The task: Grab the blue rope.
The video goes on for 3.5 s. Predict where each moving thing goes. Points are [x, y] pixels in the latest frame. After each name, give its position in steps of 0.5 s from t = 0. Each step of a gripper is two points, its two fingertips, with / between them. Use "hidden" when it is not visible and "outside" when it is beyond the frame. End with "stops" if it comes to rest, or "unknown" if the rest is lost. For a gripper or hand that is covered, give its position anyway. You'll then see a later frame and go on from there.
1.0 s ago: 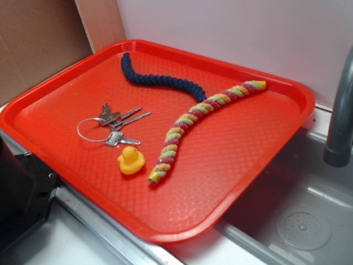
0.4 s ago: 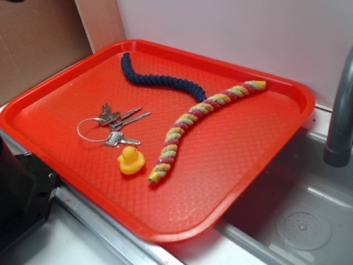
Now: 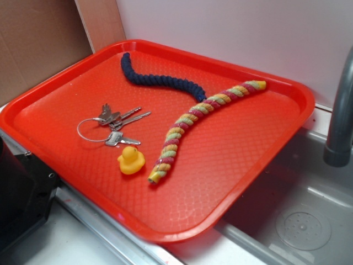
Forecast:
blue rope: [156, 81] [156, 81] [156, 81] [157, 81] [157, 81] [154, 76] [142, 62] [126, 52]
robot's right gripper: outside [69, 17]/outside [95, 51]/[129, 33] [107, 80]/[138, 65] [117, 85]/[137, 75] [118, 82]/[130, 76] [109, 46]/[124, 40] [108, 13]/[126, 9]

